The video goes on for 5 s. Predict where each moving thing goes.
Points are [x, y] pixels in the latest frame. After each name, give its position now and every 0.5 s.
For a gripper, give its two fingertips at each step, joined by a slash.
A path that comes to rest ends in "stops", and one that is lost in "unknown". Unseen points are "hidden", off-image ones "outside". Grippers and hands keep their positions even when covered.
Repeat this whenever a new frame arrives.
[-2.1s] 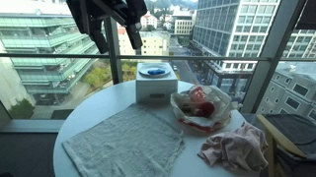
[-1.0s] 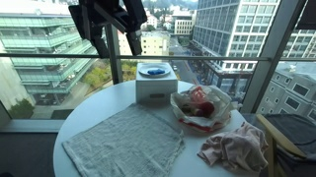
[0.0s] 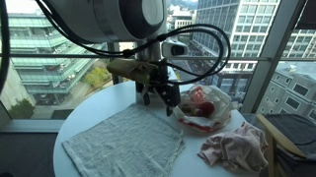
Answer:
gripper: [169, 114]/[148, 105] [173, 138]/[151, 129] [170, 146]/[148, 137] [168, 152]/[147, 142] [172, 160]/[152, 148] [176, 163]/[157, 150] [175, 166]/[158, 153] [174, 164]/[165, 157] [170, 161]/[169, 160] [166, 154]/[165, 153] [158, 145]/[156, 144]

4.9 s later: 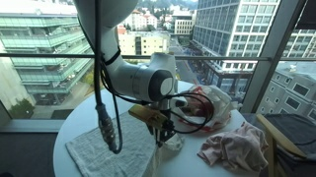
gripper: [160, 147]/[159, 146] [152, 143]/[151, 142] [151, 143]/[150, 143] [151, 146]/[149, 144] [156, 145]/[147, 139] [158, 152]/[143, 141] [146, 175]/[130, 160] outside/[127, 172] outside outside outside

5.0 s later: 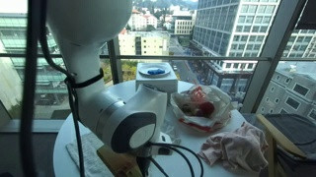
gripper: outside outside [126, 164]/[126, 164] [120, 158]/[119, 157] [122, 160]/[121, 160] [123, 161]/[116, 158] [135, 148]/[119, 139] [160, 135]/[144, 126] [173, 141]/[157, 133] [176, 142]/[161, 135] [174, 142]/[167, 137]

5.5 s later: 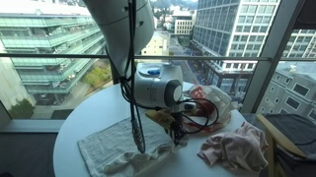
gripper: [176, 145]/[175, 144] [173, 141]/[171, 141] [163, 129]/[161, 129] [158, 128]/[156, 128] [160, 131]/[156, 130] [160, 131]/[149, 126] [156, 146]/[143, 136] [146, 167]/[132, 154] [139, 170]/[126, 155] [140, 173]/[130, 161] [136, 167]/[134, 164]

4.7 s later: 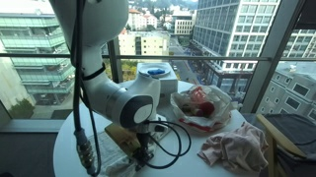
gripper: [138, 170]/[131, 162] [136, 164]/[134, 163] [131, 154]/[130, 153] [120, 149]/[119, 148] [123, 149]/[117, 146] [130, 147]/[114, 139] [150, 132]/[133, 124] [160, 128]/[145, 120] [165, 134]/[151, 125] [169, 136]/[156, 127] [165, 135]/[160, 131]

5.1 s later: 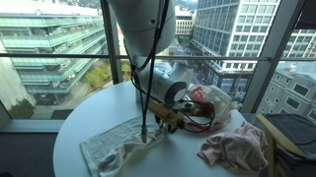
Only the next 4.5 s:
grey towel: [124, 143] [131, 144] [136, 146] [143, 148] [151, 150] [153, 151] stops
gripper: [165, 135]/[160, 132] [171, 137]/[169, 136] [175, 134]/[173, 133] [180, 135]/[178, 136] [194, 141]/[192, 143] [191, 140]/[188, 143] [184, 118]/[175, 127] [172, 125]/[158, 129] [156, 154]/[142, 147] [144, 167]/[135, 150]

